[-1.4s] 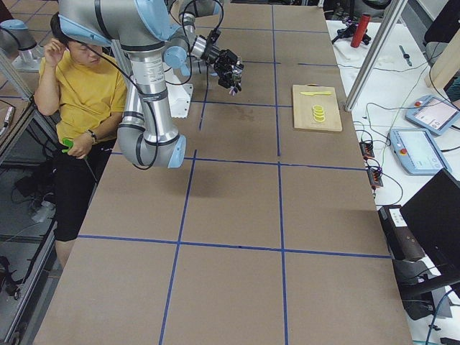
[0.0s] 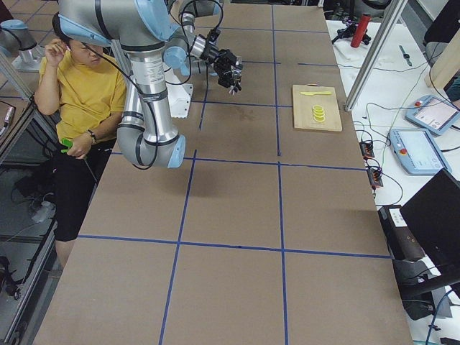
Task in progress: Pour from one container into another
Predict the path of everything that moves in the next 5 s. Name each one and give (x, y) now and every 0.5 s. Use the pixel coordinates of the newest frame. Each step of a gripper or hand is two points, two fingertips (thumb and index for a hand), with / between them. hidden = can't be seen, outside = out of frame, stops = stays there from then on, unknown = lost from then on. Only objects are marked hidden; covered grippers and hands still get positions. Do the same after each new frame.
clear glass cup: (237, 65) (237, 62) (237, 60) (240, 62) (245, 66) (248, 69) (251, 74) (252, 76) stops
steel jigger: (234, 83) (234, 81) (234, 80) (239, 70) (245, 58) (252, 46) (259, 35) (261, 30) (260, 26) (258, 23) (256, 23)
hand on the left: (65, 47)/(65, 43) (65, 47)/(66, 43) (65, 47)/(67, 43) (65, 47)/(67, 43) (65, 47)/(66, 43) (65, 47)/(66, 42) (65, 47)/(66, 42) (59, 62)/(64, 69) (63, 93)/(68, 105) (76, 130)/(77, 140) (82, 146)/(81, 155)
robot's left gripper: (240, 92)/(237, 93) (240, 91)/(237, 93) (240, 89)/(237, 90) (244, 79)/(241, 80) (251, 63)/(249, 64) (259, 54)/(257, 55) (266, 41)/(265, 43) (266, 34)/(266, 36) (264, 30)/(264, 32) (262, 26)/(261, 28) (261, 27)/(260, 29)
robot's right gripper: (238, 73)/(242, 69) (238, 72)/(242, 69) (238, 68)/(242, 67) (240, 63)/(243, 64) (246, 67)/(249, 69) (251, 77)/(254, 80) (252, 80)/(255, 83) stops

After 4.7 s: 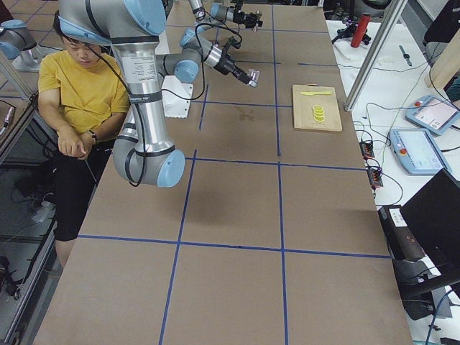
steel jigger: (257, 21) (256, 24) (256, 27) (255, 29) (255, 31) (254, 33) stops
hand on the left: (82, 146)/(81, 155) (83, 147)/(81, 156) (83, 148)/(81, 157) (81, 148)/(78, 157) (78, 148)/(74, 156) (75, 147)/(70, 155) (73, 146)/(69, 155) (72, 145)/(68, 154) stops
hand on the right: (76, 142)/(75, 154) (77, 143)/(75, 154) (77, 144)/(76, 155) (76, 144)/(75, 155) (74, 144)/(73, 155) (71, 144)/(71, 155) (71, 144)/(69, 154) (70, 143)/(68, 154) stops
robot's left gripper: (261, 26)/(261, 28) (261, 29)/(261, 30) (261, 32)/(260, 33) (259, 36)/(258, 38) (258, 39)/(257, 40) stops

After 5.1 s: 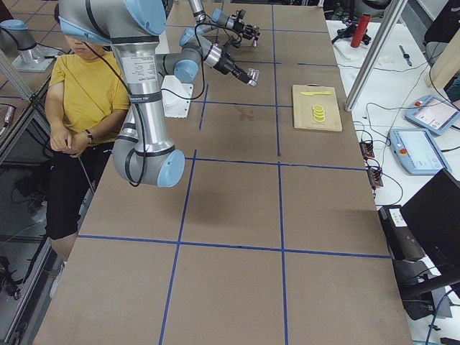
clear glass cup: (253, 77) (253, 77) (253, 77) (253, 76) (253, 75) (253, 76) (254, 76) (254, 78) (256, 86) (258, 93) (259, 108)
hand on the left: (70, 142)/(68, 150) (72, 144)/(69, 153) (74, 146)/(71, 155) (77, 148)/(72, 156) stops
hand on the right: (69, 142)/(65, 152) (71, 144)/(68, 154) (73, 145)/(70, 155) stops
robot's left gripper: (258, 38)/(256, 42) (256, 34)/(254, 41) (254, 29)/(252, 36) (253, 31)/(250, 38) (249, 23)/(246, 30) (247, 22)/(244, 28) (251, 22)/(248, 28) (261, 19)/(259, 26) (271, 16)/(269, 23) stops
robot's right gripper: (254, 83)/(256, 86) (254, 83)/(256, 86) (254, 83)/(256, 86) (254, 82)/(256, 85) (254, 82)/(256, 85) (254, 81)/(256, 84) (254, 82)/(256, 85) (254, 82)/(257, 86) (257, 90)/(259, 93) (260, 96)/(262, 101) (263, 109)/(264, 115)

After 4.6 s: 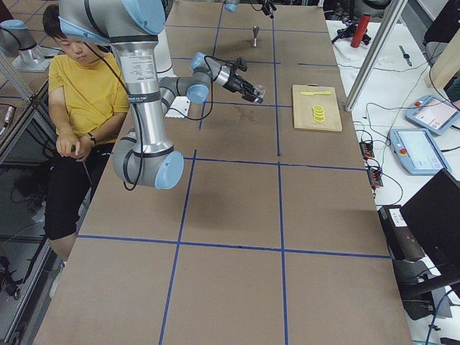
clear glass cup: (259, 94) (259, 110) (259, 127) (255, 138) (250, 145) (248, 148) (247, 150) stops
hand on the left: (78, 148)/(73, 156) (78, 149)/(72, 156) (77, 149)/(72, 157) (69, 124)/(66, 130) (61, 97)/(60, 103) (58, 97)/(57, 103) (58, 99)/(57, 105) (58, 101)/(56, 108) (58, 105)/(56, 112) (59, 111)/(57, 118) (60, 117)/(58, 124)
robot's right gripper: (261, 97)/(262, 102) (263, 111)/(264, 118) (264, 127)/(265, 134) (260, 138)/(260, 145) (254, 146)/(254, 153) (251, 148)/(252, 155) (250, 152)/(251, 159) (250, 152)/(250, 159) (248, 147)/(249, 160) (246, 145)/(247, 159) (240, 143)/(241, 157)

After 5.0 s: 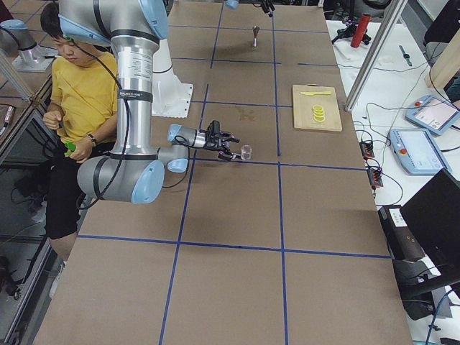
robot's left gripper: (272, 14)/(270, 20) (272, 14)/(269, 20) (271, 14)/(269, 20) (271, 15)/(268, 21) (269, 18)/(267, 23) (272, 12)/(269, 18) (271, 2)/(268, 8) (257, 1)/(253, 7) (255, 2)/(252, 8) (257, 1)/(255, 6) outside/(253, 3)
robot's right gripper: (240, 143)/(241, 157) (235, 141)/(236, 156) (232, 152)/(234, 168) (243, 165)/(245, 182) (268, 178)/(272, 197) (284, 201)/(295, 219) (281, 207)/(292, 228) (273, 211)/(281, 234) (263, 194)/(268, 218) (256, 185)/(261, 208) (256, 186)/(262, 209)

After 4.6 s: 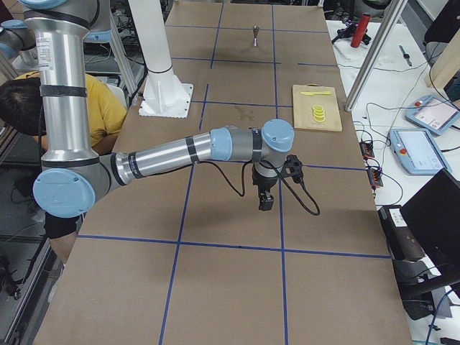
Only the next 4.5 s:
robot's left gripper: (257, 0)/(255, 6) outside/(253, 2) outside stops
robot's right gripper: (256, 185)/(262, 208) (256, 187)/(262, 209) (256, 187)/(262, 210) (252, 191)/(257, 214) (250, 193)/(255, 216) (248, 194)/(253, 218) (247, 197)/(251, 221) (241, 208)/(244, 233) (245, 207)/(248, 232) (246, 207)/(249, 232)

